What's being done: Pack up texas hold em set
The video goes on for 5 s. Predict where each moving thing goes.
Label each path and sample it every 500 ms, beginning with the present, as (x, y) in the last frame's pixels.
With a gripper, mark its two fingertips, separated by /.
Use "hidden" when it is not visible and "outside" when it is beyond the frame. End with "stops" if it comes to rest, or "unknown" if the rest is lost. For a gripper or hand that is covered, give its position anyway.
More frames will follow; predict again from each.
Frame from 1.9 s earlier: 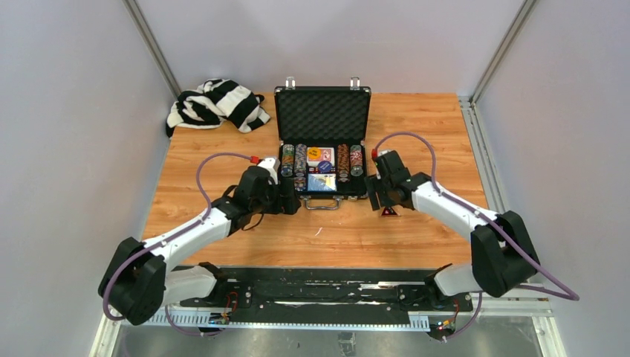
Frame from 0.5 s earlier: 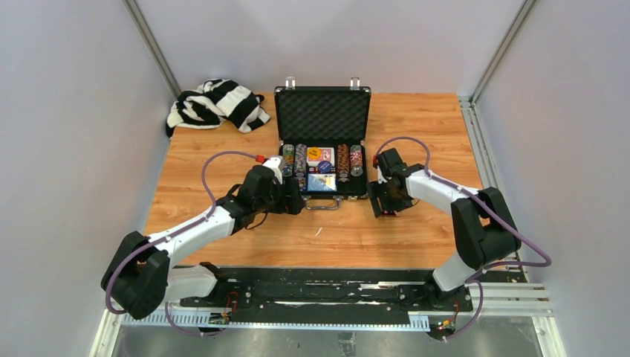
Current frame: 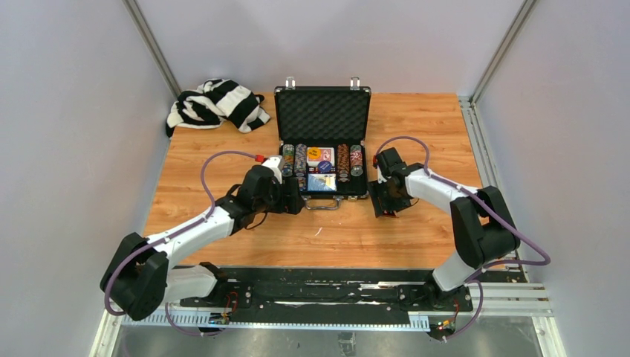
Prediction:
red and black triangular button: (389, 211) (389, 198) (347, 172) (326, 157) stops
robot's left gripper: (280, 200)/(304, 202) (280, 199)/(304, 202) (276, 199)/(301, 200) (272, 199)/(297, 200) (264, 198)/(290, 197) (261, 175)/(289, 173) (260, 176)/(288, 174) (261, 176)/(289, 175) (261, 176)/(289, 174) (260, 178)/(288, 177) (259, 182)/(287, 180)
robot's right gripper: (378, 215)/(395, 211) (378, 201)/(395, 197) (340, 171)/(356, 164) (318, 161)/(332, 153) (321, 150)/(340, 138) (361, 110)/(382, 105) (366, 90)/(370, 89) (367, 96)/(368, 96) (346, 60)/(346, 60) (332, 79)/(333, 79) (333, 92)/(333, 92)

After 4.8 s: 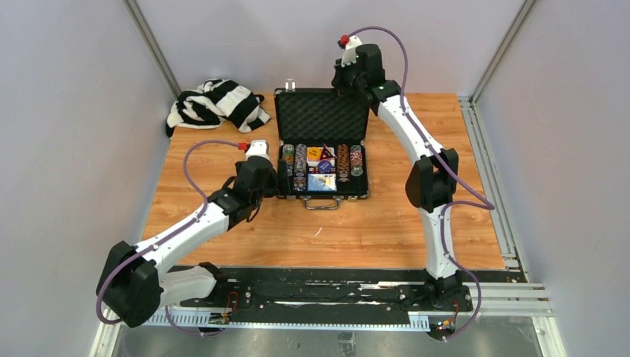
black poker case: (322, 145) (322, 165) (322, 171) stops
robot's left gripper: (260, 180)/(287, 179) (257, 181)/(284, 180) (265, 173)/(287, 173) (292, 175)/(314, 174) (294, 171)/(313, 168) (293, 173)/(312, 169) (293, 189)/(302, 188) (305, 186)/(305, 186) (300, 208)/(300, 208) (294, 207)/(300, 205) (267, 179)/(288, 179)
robot's right gripper: (332, 84)/(333, 84) (339, 127)/(339, 127) (358, 168)/(358, 168) (353, 203)/(353, 202) (353, 205)/(353, 205) (351, 208)/(351, 208) (352, 197)/(352, 197) (351, 208)/(352, 208) (352, 207)/(352, 207) (352, 198)/(356, 197) (359, 196)/(362, 196)

